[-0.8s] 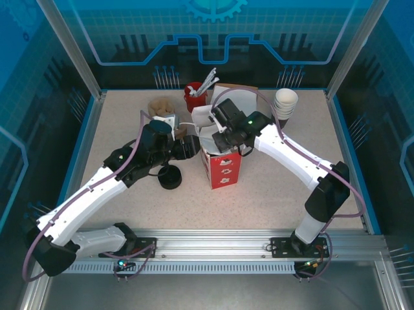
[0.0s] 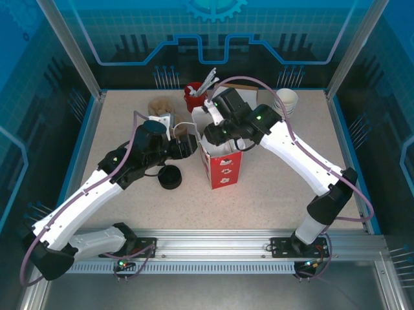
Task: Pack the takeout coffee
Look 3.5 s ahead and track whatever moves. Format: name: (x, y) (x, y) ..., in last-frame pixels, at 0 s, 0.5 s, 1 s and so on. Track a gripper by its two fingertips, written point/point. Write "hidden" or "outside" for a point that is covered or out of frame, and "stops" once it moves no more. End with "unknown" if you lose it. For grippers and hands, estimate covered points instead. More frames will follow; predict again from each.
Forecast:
robot's left gripper: (177, 142)/(194, 140) (176, 143)/(193, 141) (173, 144)/(191, 142) (145, 131)/(171, 130) (119, 149)/(145, 144) (121, 163)/(144, 158) (132, 150)/(154, 148) (134, 145)/(155, 144)
robot's right gripper: (208, 136)/(213, 133) (210, 148)/(213, 147) (205, 136)/(211, 133) (247, 121)/(265, 115) (284, 144)/(309, 147) (279, 151)/(302, 152) (268, 148)/(290, 146) (267, 147)/(288, 143)

